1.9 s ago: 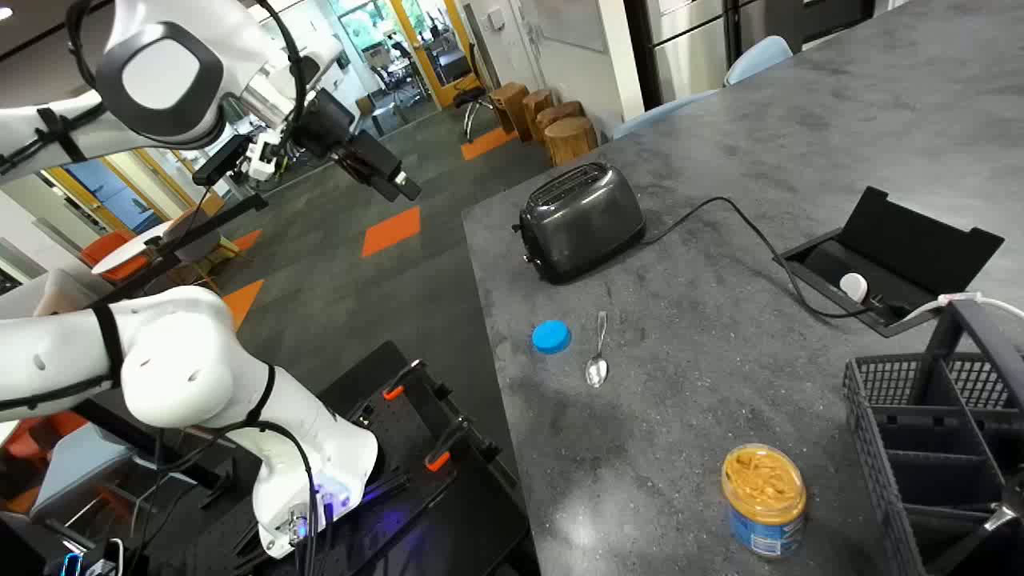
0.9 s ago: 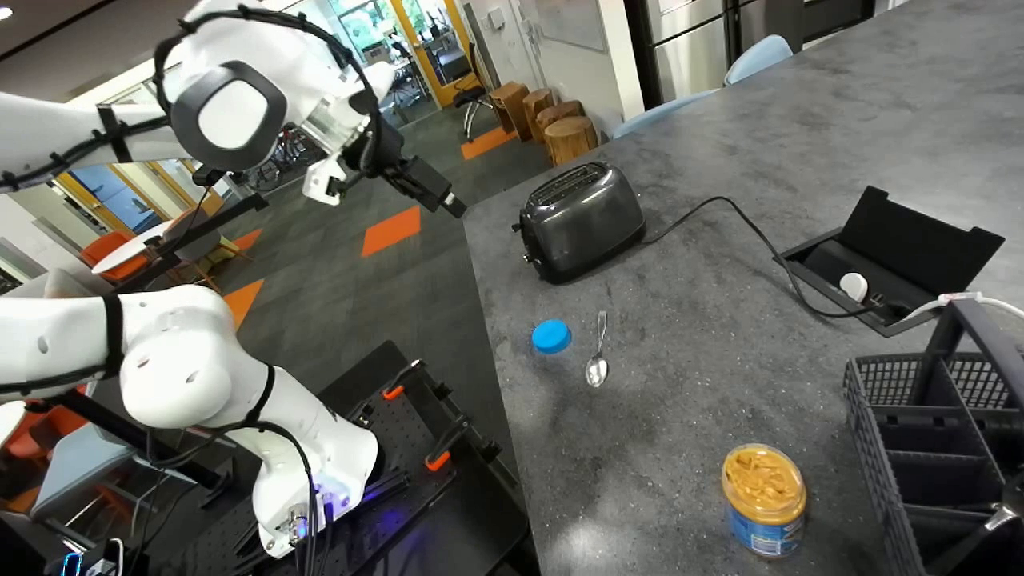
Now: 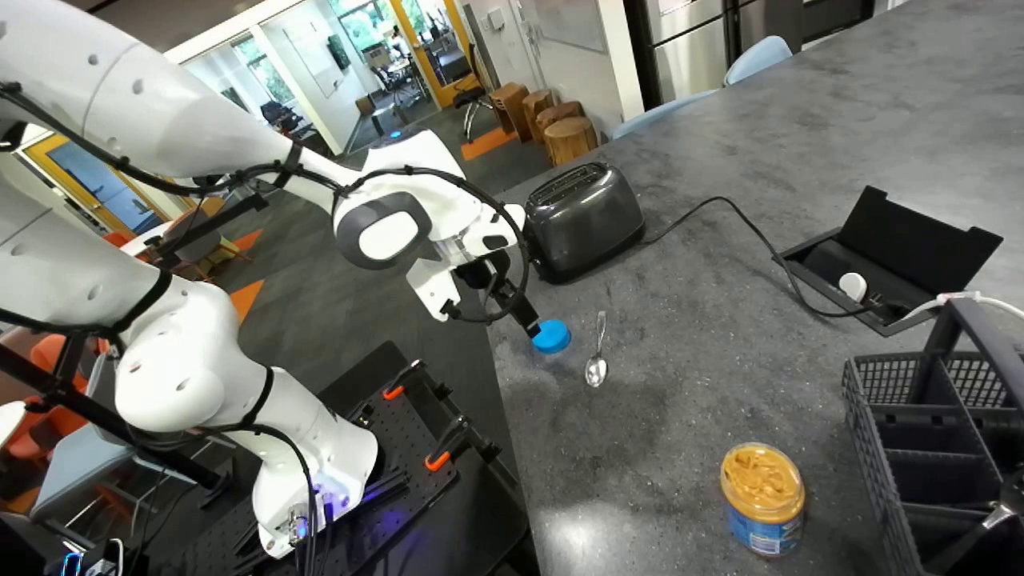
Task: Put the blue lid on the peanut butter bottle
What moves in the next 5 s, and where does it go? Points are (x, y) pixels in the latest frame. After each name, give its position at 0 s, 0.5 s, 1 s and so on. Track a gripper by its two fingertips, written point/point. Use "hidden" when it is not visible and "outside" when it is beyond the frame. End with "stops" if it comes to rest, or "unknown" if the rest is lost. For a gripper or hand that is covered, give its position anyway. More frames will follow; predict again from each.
blue lid: (550, 336) (550, 336) (550, 336) (550, 336) (550, 336) (550, 336) (550, 336) (554, 334) (574, 334) (589, 334) (587, 333)
gripper: (535, 331)/(510, 309) (535, 330)/(509, 309) (536, 329)/(513, 308) (544, 335)/(523, 313) (554, 341)/(534, 318) (559, 345)/(539, 323) (561, 346)/(541, 326) (562, 344)/(545, 326) (580, 344)/(565, 322) (594, 352)/(584, 319) (588, 347)/(579, 312)

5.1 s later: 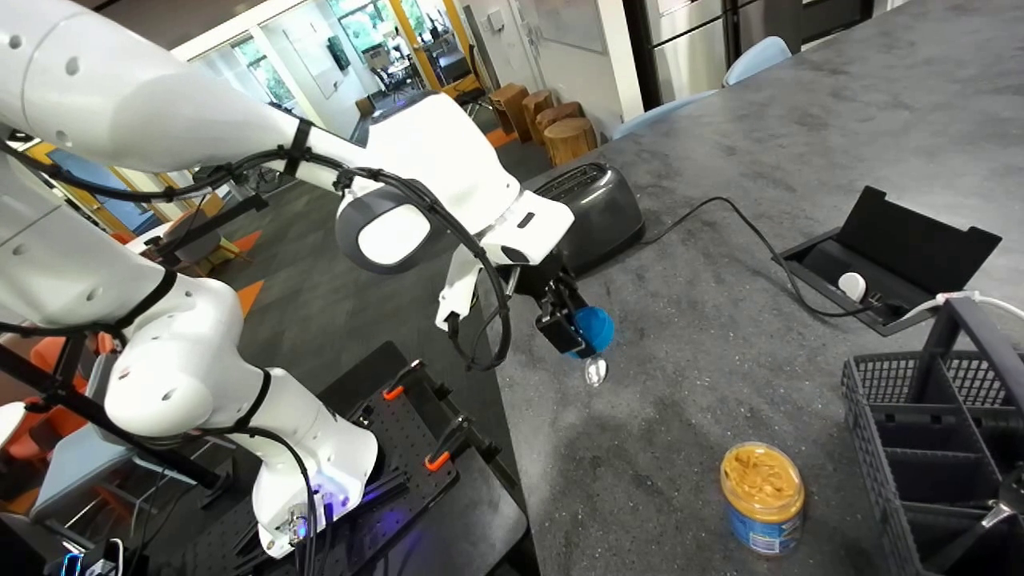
blue lid: (587, 333) (650, 356) (728, 408) (762, 451) (768, 465) (761, 467) stops
gripper: (590, 351)/(584, 313) (640, 382)/(646, 329) (714, 441)/(727, 376) (755, 489)/(771, 423) (753, 491)/(769, 428) (749, 493)/(765, 430) (747, 497)/(763, 435) stops

